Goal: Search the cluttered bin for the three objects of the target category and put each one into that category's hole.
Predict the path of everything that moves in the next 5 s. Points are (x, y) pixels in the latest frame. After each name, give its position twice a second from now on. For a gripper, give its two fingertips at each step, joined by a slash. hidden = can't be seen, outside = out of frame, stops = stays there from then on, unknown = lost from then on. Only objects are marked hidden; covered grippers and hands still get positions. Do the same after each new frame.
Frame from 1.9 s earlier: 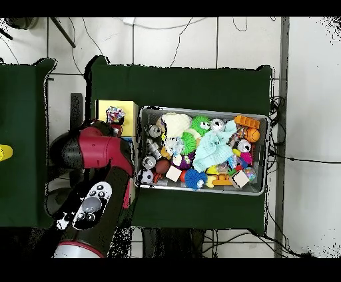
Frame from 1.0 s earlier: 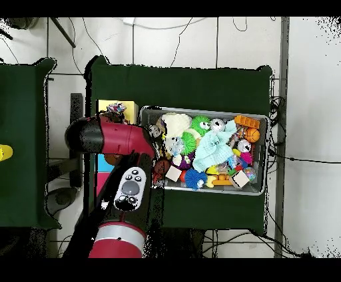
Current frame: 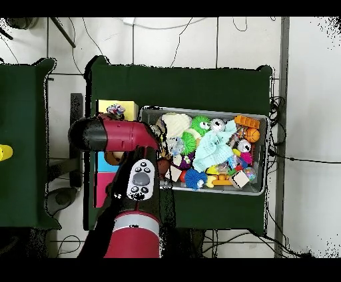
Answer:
multicolored dotted cloth: (116, 113) (115, 112) (116, 110) (113, 119) (112, 123) (113, 121) (113, 119) stops
gripper: (119, 118)/(119, 118) (115, 119)/(115, 119) (112, 121)/(112, 121) (100, 130)/(100, 130) (98, 133)/(98, 133) (99, 133)/(99, 133) (99, 133)/(99, 133) (100, 133)/(100, 133) (102, 133)/(102, 133) (100, 141)/(100, 141) (95, 141)/(95, 141)

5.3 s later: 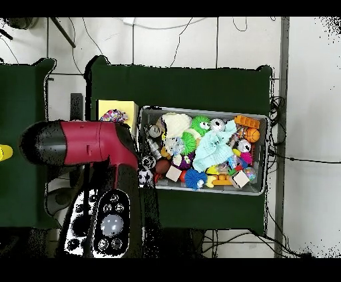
gripper: (93, 133)/(93, 133) (100, 115)/(100, 115) (107, 109)/(107, 109) (107, 106)/(107, 106) (107, 99)/(107, 99) (113, 99)/(113, 99) (123, 98)/(123, 98) (133, 96)/(133, 96) (135, 95)/(135, 95) (133, 96)/(133, 96) (132, 96)/(132, 96)

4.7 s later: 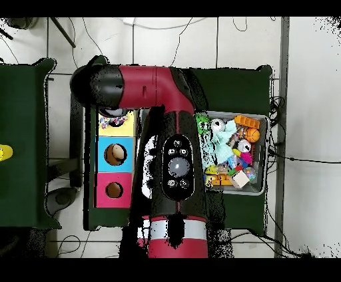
gripper: (133, 96)/(133, 96) (132, 96)/(132, 96) (132, 96)/(132, 96) (132, 93)/(132, 93) (132, 95)/(132, 95) (128, 95)/(128, 95) (119, 97)/(119, 97) (117, 97)/(117, 97) (118, 101)/(118, 101) (118, 104)/(118, 104) (119, 110)/(119, 110)

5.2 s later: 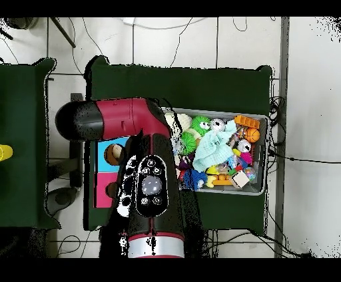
gripper: (121, 111)/(121, 111) (123, 112)/(123, 112) (123, 111)/(123, 111) (121, 111)/(121, 111) (118, 111)/(118, 111) (118, 112)/(118, 112) (120, 116)/(120, 116) (120, 119)/(120, 119) (117, 114)/(117, 114) (114, 111)/(114, 111) (113, 109)/(113, 109)

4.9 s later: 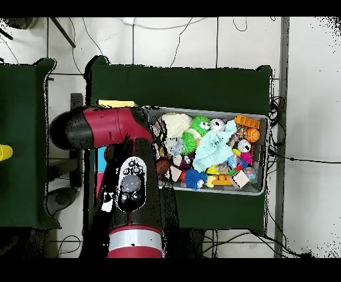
gripper: (113, 109)/(113, 109) (125, 103)/(125, 103) (149, 98)/(160, 102) (175, 102)/(186, 107) (179, 110)/(191, 114) (166, 113)/(178, 115) (162, 111)/(173, 113) (154, 117)/(166, 118) (152, 118)/(163, 120) (160, 117)/(171, 119) (174, 113)/(185, 116)

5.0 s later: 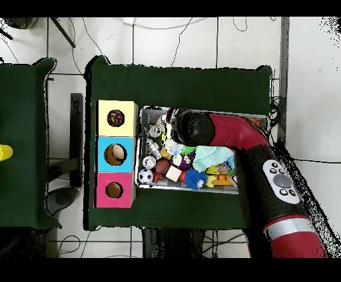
cream cloth: (176, 127) (176, 127) (176, 127) (176, 127) (175, 127) (178, 129) (178, 129) (177, 124) (174, 119) (185, 120) (213, 123)
plastic-wrapped blue and white toy: (174, 146) (174, 146) (174, 146) (174, 146) (174, 146) (175, 157) (173, 165) (173, 168) stops
gripper: (174, 113)/(185, 116) (178, 115)/(188, 117) (177, 122)/(187, 123) (181, 122)/(181, 122) (178, 123)/(178, 123) (185, 126)/(185, 126) (191, 126)/(191, 126) (190, 116)/(190, 116) (188, 111)/(188, 111) (199, 111)/(199, 111) (228, 117)/(228, 117)

